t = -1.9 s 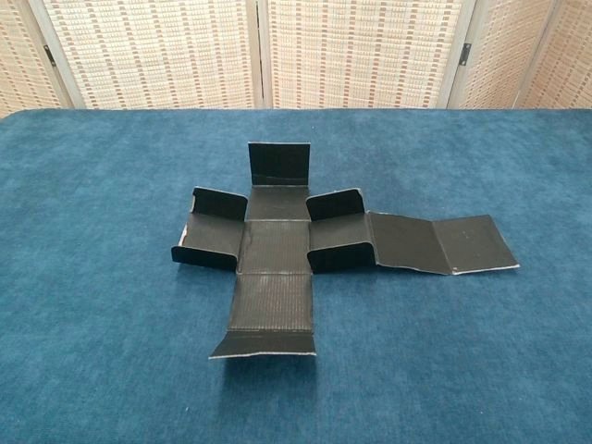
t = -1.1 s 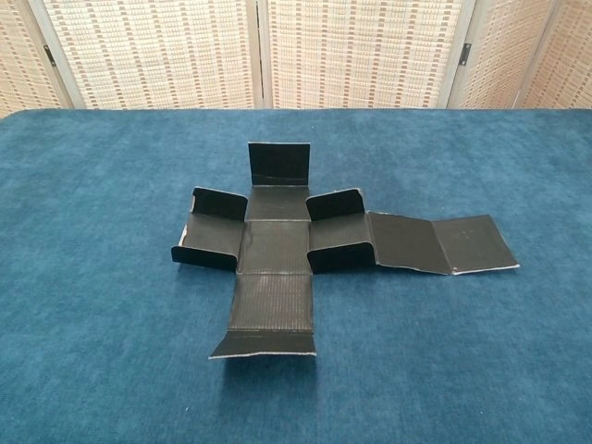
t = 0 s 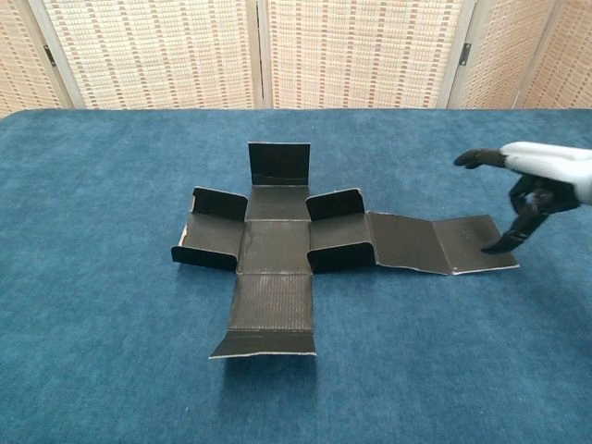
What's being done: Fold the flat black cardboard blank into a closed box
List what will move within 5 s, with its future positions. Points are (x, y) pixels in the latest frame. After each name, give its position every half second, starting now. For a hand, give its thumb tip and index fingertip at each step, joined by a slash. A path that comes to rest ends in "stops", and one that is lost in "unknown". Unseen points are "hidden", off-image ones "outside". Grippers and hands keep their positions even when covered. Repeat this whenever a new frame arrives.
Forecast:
black cardboard box: (316, 248) (316, 248) (316, 248) (314, 248) (296, 253) (284, 257) (278, 256) (270, 263) (259, 272) (251, 267) (243, 258)
left robot hand: outside outside outside outside (16, 225)/(49, 157) (107, 243)/(144, 162) (153, 253)/(182, 170) (184, 242)/(213, 151) (193, 268)/(226, 180) (191, 289)/(222, 204) (193, 298)/(216, 217)
right robot hand: (483, 251)/(455, 163) (426, 270)/(401, 194) (405, 281)/(380, 209) (400, 272)/(381, 211) (384, 267)/(363, 203) (375, 266)/(350, 201) (368, 265)/(344, 198) (353, 252)/(312, 190) (334, 237)/(267, 185) (310, 224)/(226, 187) (293, 216)/(201, 184)

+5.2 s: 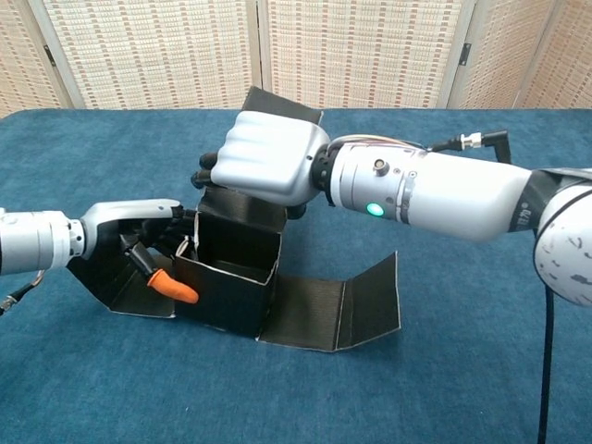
black cardboard box: (240, 253) (222, 231) (192, 153) (182, 112) (187, 93) (188, 140) (201, 179) (212, 223) (215, 237) (217, 247) (220, 248)
left robot hand: (196, 299)/(213, 219) (178, 273)/(188, 197) (157, 182)/(170, 146) (152, 128)/(168, 119) (156, 108)/(169, 106) (162, 172)/(178, 128) (175, 229)/(194, 158) (190, 282)/(211, 199) (193, 302)/(217, 216) (195, 308)/(219, 221) (197, 313)/(222, 223)
right robot hand: (289, 215)/(194, 181) (308, 191)/(219, 129) (419, 105)/(398, 24) (415, 74)/(419, 0) (320, 72)/(301, 0) (277, 103)/(250, 0) (268, 173)/(200, 44) (276, 245)/(188, 144) (277, 272)/(186, 189) (272, 278)/(190, 211) (277, 286)/(200, 228)

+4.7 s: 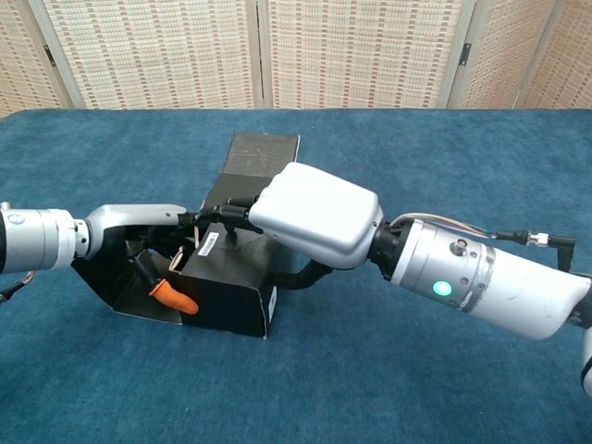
black cardboard box: (217, 253) (221, 246) (221, 252) (222, 255) (223, 255) (223, 257) (223, 258) (227, 260) (228, 259) (236, 253) (239, 253)
left robot hand: (196, 310)/(220, 222) (197, 314)/(222, 224) (197, 320)/(224, 229) (197, 324)/(224, 233) (196, 327)/(223, 235) (194, 331)/(221, 237) (193, 334)/(221, 238) (195, 332)/(222, 236) (194, 329)/(221, 236) (196, 322)/(223, 232) (189, 313)/(223, 225)
right robot hand: (270, 279)/(192, 221) (282, 291)/(205, 232) (273, 293)/(194, 232) (274, 290)/(194, 231) (277, 293)/(219, 251) (275, 300)/(233, 270) (278, 302)/(245, 279) (284, 311)/(260, 289) (284, 310)/(262, 290) (292, 299)/(268, 281) (308, 278)/(239, 221)

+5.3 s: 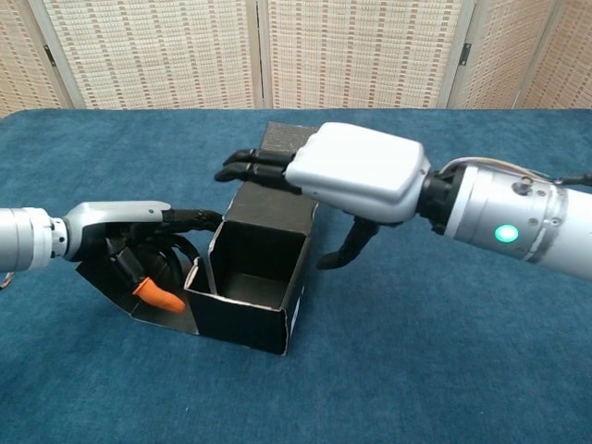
black cardboard box: (240, 253) (240, 253) (239, 254) (238, 252) (236, 246) (228, 234) (228, 234) (229, 232) (227, 221) (227, 200) (256, 162)
left robot hand: (183, 308)/(223, 220) (158, 260)/(196, 174) (153, 242)/(186, 156) (149, 243)/(184, 158) (143, 247)/(182, 164) (141, 249)/(179, 166) (135, 241)/(174, 157) (131, 241)/(169, 156) (129, 239)/(168, 154) (127, 237)/(164, 154) (111, 193)/(126, 134)
right robot hand: (318, 265)/(216, 178) (362, 296)/(317, 183) (322, 334)/(315, 231) (285, 332)/(295, 233) (279, 328)/(292, 228) (281, 288)/(294, 200) (263, 314)/(285, 223) (246, 319)/(279, 226) (239, 304)/(275, 218) (248, 279)/(276, 203) (280, 218)/(304, 163)

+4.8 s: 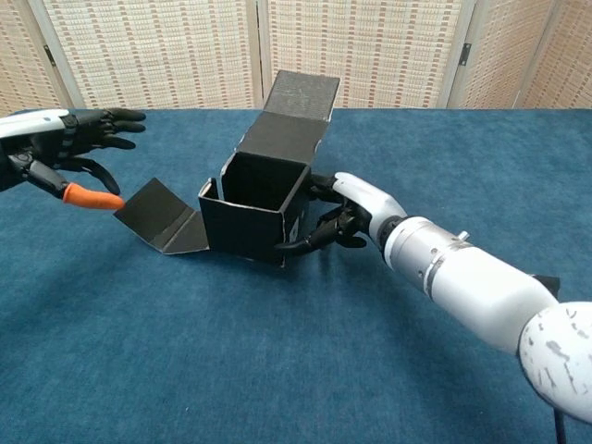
black cardboard box: (248, 181) (267, 133) (252, 103) (253, 139) (237, 159) (265, 91) (291, 20) (259, 48) (226, 86) (218, 130) (212, 165)
left robot hand: (122, 203)/(145, 117) (95, 177)/(97, 160) (137, 272)/(163, 243) (122, 162)/(136, 109) (115, 161)/(151, 110) (119, 174)/(146, 115) (122, 186)/(142, 129) (145, 170)/(159, 59) (143, 109)/(132, 0) (138, 111)/(148, 0) (148, 132)/(182, 7)
right robot hand: (276, 248)/(297, 181) (288, 173)/(315, 136) (292, 139)/(313, 115) (296, 191)/(313, 152) (283, 207)/(300, 162) (309, 137)/(322, 114) (345, 71)/(348, 76) (306, 100)/(320, 89) (281, 147)/(299, 125) (258, 191)/(279, 156) (247, 221)/(268, 175)

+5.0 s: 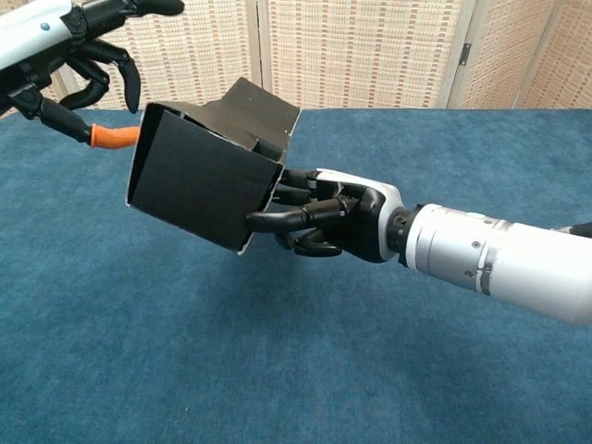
black cardboard box: (212, 165) (216, 198) (223, 211) (222, 220) (218, 215) (220, 197) (234, 209) (227, 225) (233, 228) stops
left robot hand: (148, 132)/(182, 7) (161, 184)/(206, 121) (173, 209)/(218, 204) (173, 221)/(203, 225) (166, 215)/(194, 220) (159, 200)/(217, 173) (152, 208)/(193, 102) (143, 181)/(175, 85) (134, 216)/(166, 127) (135, 287)/(176, 213) (173, 286)/(204, 210)
right robot hand: (247, 221)/(268, 175) (246, 260)/(262, 198) (247, 285)/(263, 216) (246, 295)/(259, 222) (244, 290)/(257, 216) (249, 272)/(262, 198) (265, 281)/(270, 205) (265, 326)/(266, 228) (302, 308)/(290, 212) (367, 188)/(347, 90) (382, 172)/(364, 77)

